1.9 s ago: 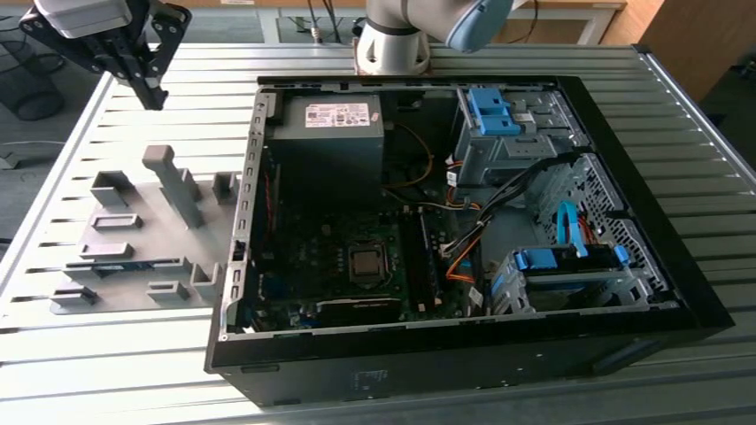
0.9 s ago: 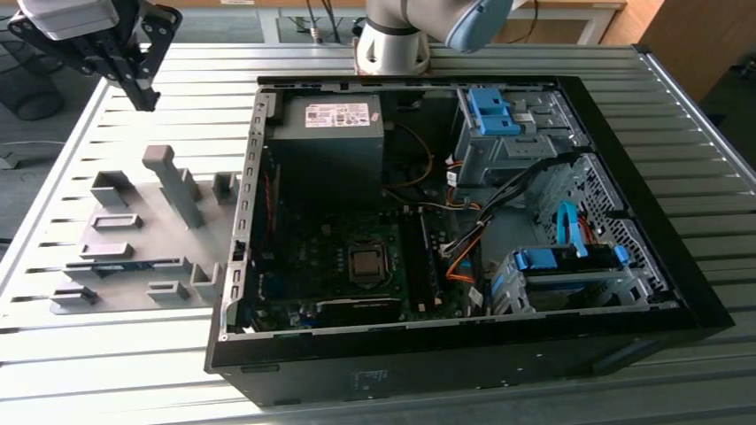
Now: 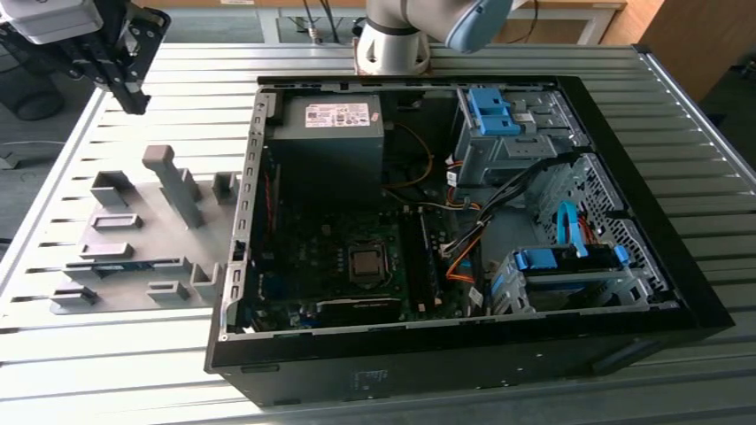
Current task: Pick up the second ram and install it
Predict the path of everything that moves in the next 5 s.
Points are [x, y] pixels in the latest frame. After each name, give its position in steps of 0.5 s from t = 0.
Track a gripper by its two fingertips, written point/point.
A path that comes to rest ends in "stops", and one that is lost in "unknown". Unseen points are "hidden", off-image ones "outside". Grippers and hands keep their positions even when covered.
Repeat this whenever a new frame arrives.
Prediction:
gripper: [152, 122]/[152, 122] [136, 124]/[136, 123] [122, 124]/[122, 124] [122, 124]/[121, 124] [121, 124]/[121, 124] [120, 125]/[120, 125] [115, 130]/[115, 130] [108, 133]/[107, 133] stops

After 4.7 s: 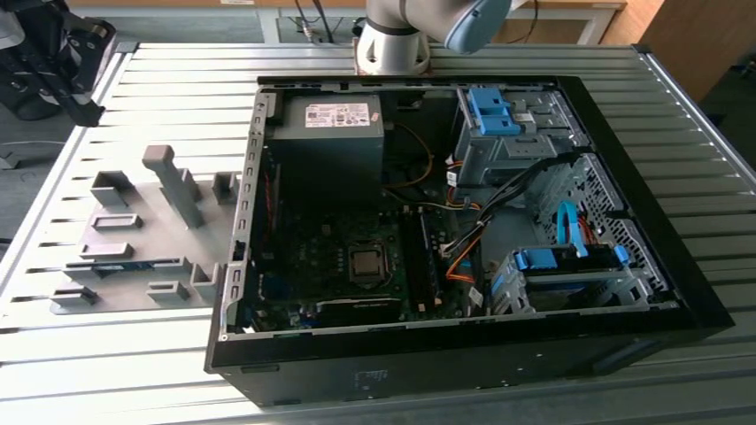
gripper: [105, 133]/[105, 133] [100, 133]/[100, 133] [97, 134]/[97, 134] [95, 134]/[95, 134] [95, 134]/[95, 134] [88, 135]/[88, 135] [75, 141]/[74, 141] [61, 148]/[61, 148] [51, 150]/[51, 150] [44, 150]/[44, 150] [44, 150]/[44, 150]

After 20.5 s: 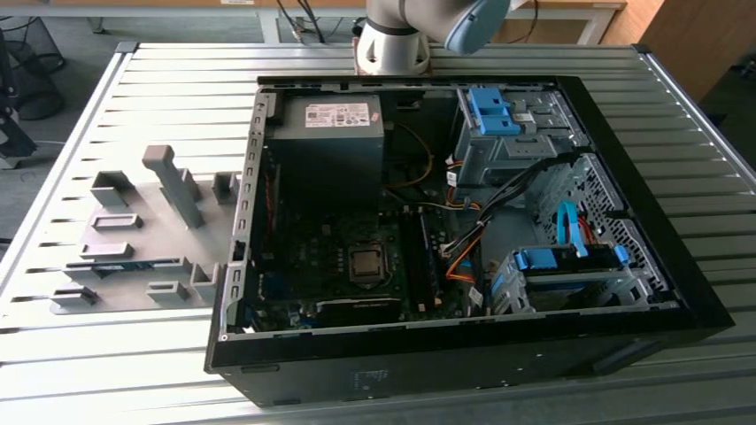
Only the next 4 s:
gripper: [35, 163]/[35, 163] [35, 164]/[34, 164] [36, 165]/[35, 166] [45, 165]/[38, 180] [52, 171]/[44, 187] [58, 177]/[49, 192] [63, 185]/[55, 200] [70, 186]/[59, 207] [75, 192]/[64, 213]

